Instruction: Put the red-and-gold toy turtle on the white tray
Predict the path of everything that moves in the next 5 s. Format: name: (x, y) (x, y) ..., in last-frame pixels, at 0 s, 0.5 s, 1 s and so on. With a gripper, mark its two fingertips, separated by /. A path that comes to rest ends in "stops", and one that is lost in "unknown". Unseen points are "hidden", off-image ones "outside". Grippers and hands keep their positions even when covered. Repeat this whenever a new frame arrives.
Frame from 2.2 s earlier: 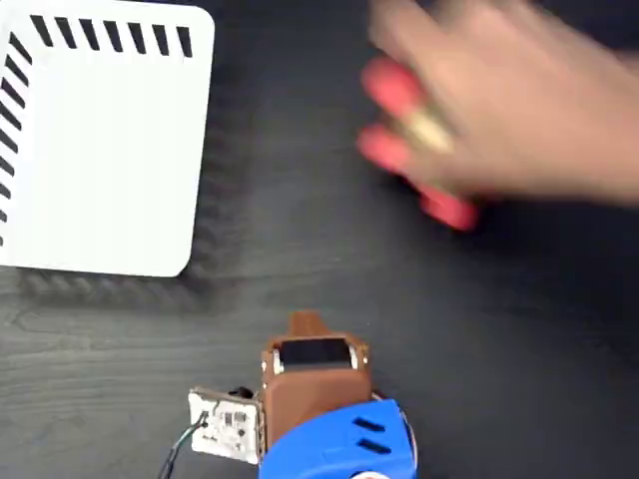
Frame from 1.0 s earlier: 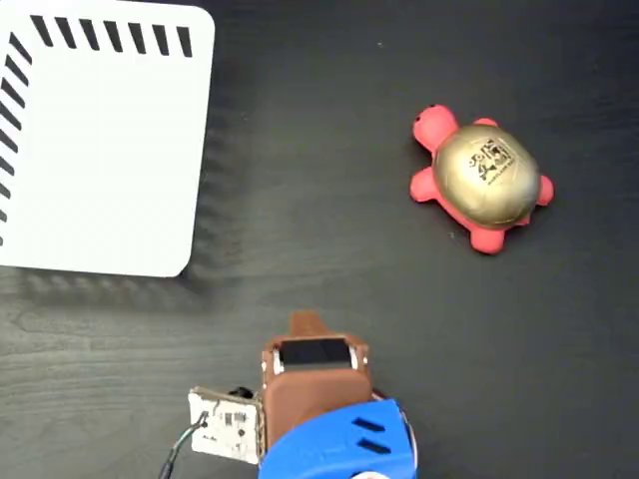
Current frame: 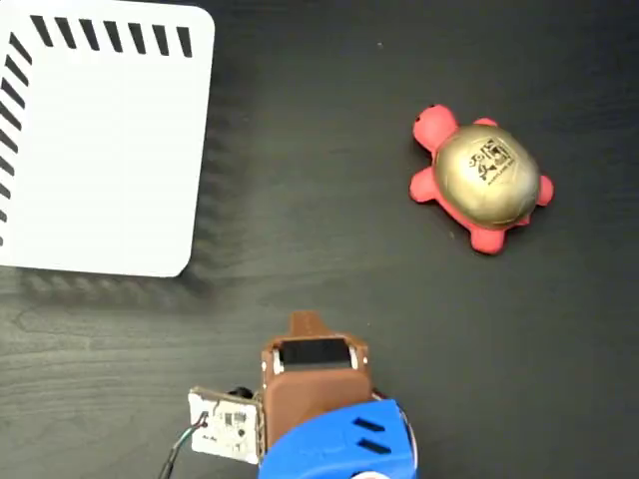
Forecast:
robot gripper: (305, 312)/(305, 319) (305, 312)/(305, 319) (307, 302)/(307, 310) (336, 254)/(335, 263) (412, 177)/(408, 192) (488, 183)/(480, 216) (499, 143)/(480, 217) (503, 121)/(479, 220) (502, 118)/(477, 223) (497, 122)/(475, 224) (496, 137)/(476, 224)

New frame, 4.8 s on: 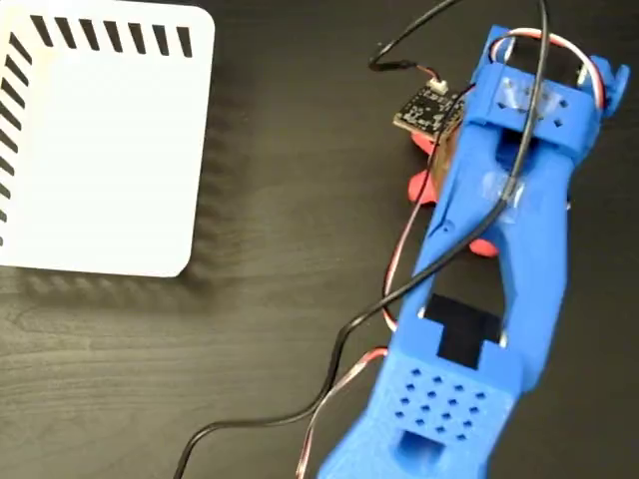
red-and-gold toy turtle: (481, 180) (474, 171) (436, 123) (184, 98) (39, 94) (64, 136) (85, 143) (95, 149) (106, 154) (111, 157) (111, 157)
robot gripper: (495, 136)/(475, 224) (487, 128)/(470, 215) (443, 82)/(437, 174) (193, 39)/(207, 141) (49, 28)/(70, 138) (71, 75)/(98, 180) (85, 93)/(111, 188) (91, 100)/(119, 194) (88, 88)/(120, 197) (129, 106)/(157, 203) (225, 168)/(245, 230)

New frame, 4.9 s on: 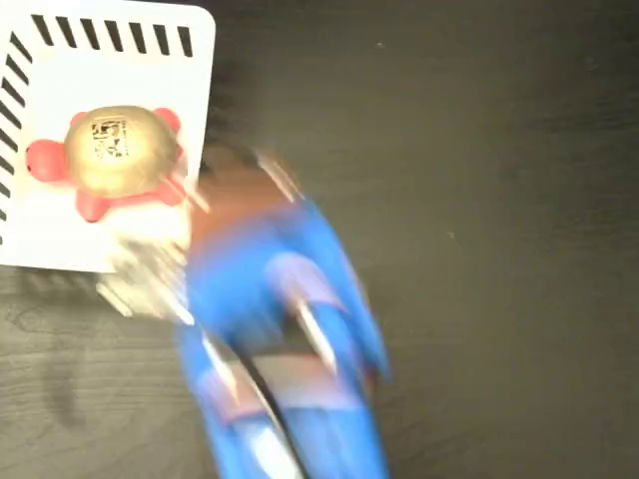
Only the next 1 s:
robot gripper: (216, 150)/(238, 219) (251, 219)/(265, 262) (287, 288)/(292, 305)

